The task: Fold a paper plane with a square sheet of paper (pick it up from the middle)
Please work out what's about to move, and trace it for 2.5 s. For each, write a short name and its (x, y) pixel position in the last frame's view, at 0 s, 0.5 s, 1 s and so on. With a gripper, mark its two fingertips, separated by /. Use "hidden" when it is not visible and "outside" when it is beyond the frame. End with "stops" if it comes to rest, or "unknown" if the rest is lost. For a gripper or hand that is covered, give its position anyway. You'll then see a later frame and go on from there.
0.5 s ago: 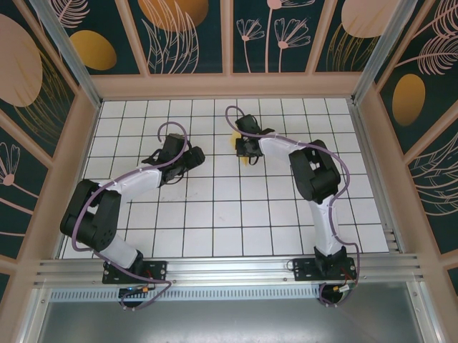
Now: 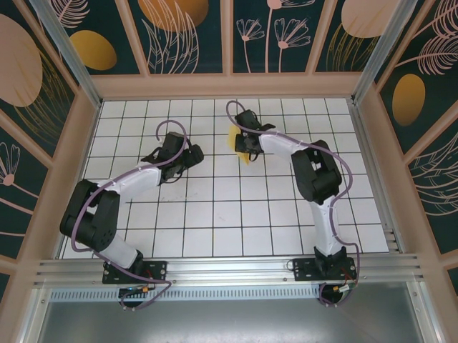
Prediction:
robot's left gripper: (179, 163)/(197, 154) (148, 142)/(172, 131) (109, 171)/(134, 157) (116, 162)/(141, 155) (119, 160)/(144, 154) (121, 157)/(146, 152)
robot's right gripper: (241, 146)/(251, 146) (268, 109)/(294, 114) (326, 151)/(349, 163) (315, 153)/(339, 160) stops

